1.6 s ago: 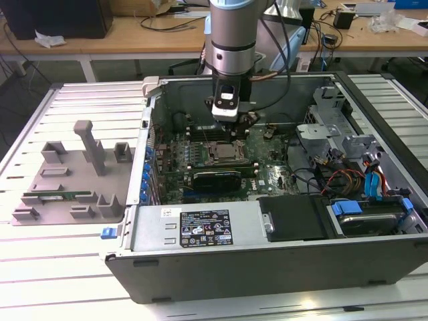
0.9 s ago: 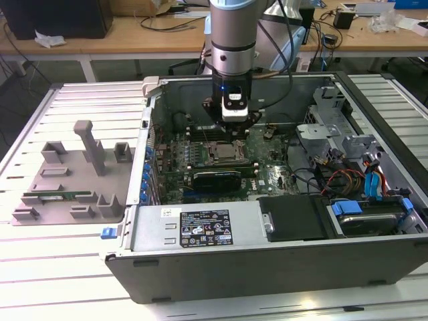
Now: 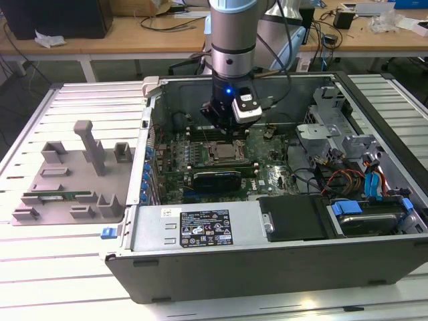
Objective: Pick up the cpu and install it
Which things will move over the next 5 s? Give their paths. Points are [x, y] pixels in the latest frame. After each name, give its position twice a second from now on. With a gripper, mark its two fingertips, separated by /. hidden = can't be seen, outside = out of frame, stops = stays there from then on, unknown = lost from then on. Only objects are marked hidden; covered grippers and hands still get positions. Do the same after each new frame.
gripper: [231, 142]/[230, 142] [230, 143]/[230, 143] [230, 144]/[230, 144] [230, 145]/[229, 145] [230, 145]/[229, 145] [229, 145]/[229, 145] [225, 146]/[225, 146] [225, 148]/[225, 148] [220, 149]/[219, 149] [217, 151]/[216, 151] [215, 151]/[214, 151]

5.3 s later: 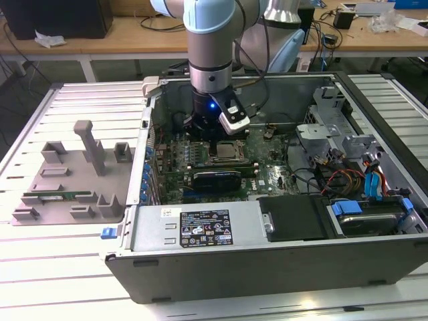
gripper: [214, 151]/[214, 151] [214, 152]/[214, 152] [216, 152]/[216, 152] [217, 152]/[217, 152] [217, 150]/[217, 150] [218, 146]/[217, 146] [218, 143]/[218, 144] [226, 143]/[226, 143] [228, 140]/[227, 140] stops

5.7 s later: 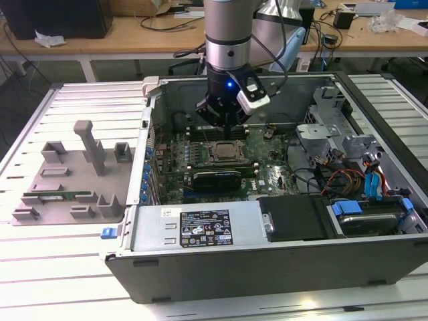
gripper: [228, 138]/[227, 138] [225, 139]/[224, 139] [216, 139]/[216, 139] [208, 139]/[207, 139] [201, 139]/[201, 139] [198, 136]/[198, 136] [196, 131]/[196, 131] [195, 127]/[195, 127] [195, 127]/[195, 127] [203, 127]/[203, 127] [211, 127]/[211, 127]

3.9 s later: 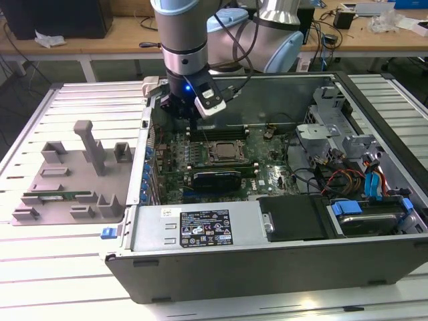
thin metal socket lever: [205, 133] [207, 132] [212, 133] [219, 135] stops
gripper: [195, 127]/[195, 127] [202, 127]/[201, 127] [210, 127]/[210, 127] [212, 129]/[212, 129] [213, 130]/[213, 130] [213, 131]/[213, 131] [214, 133]/[214, 133] [215, 134]/[215, 134] [217, 135]/[216, 135] [219, 134]/[219, 134] [222, 133]/[222, 133]

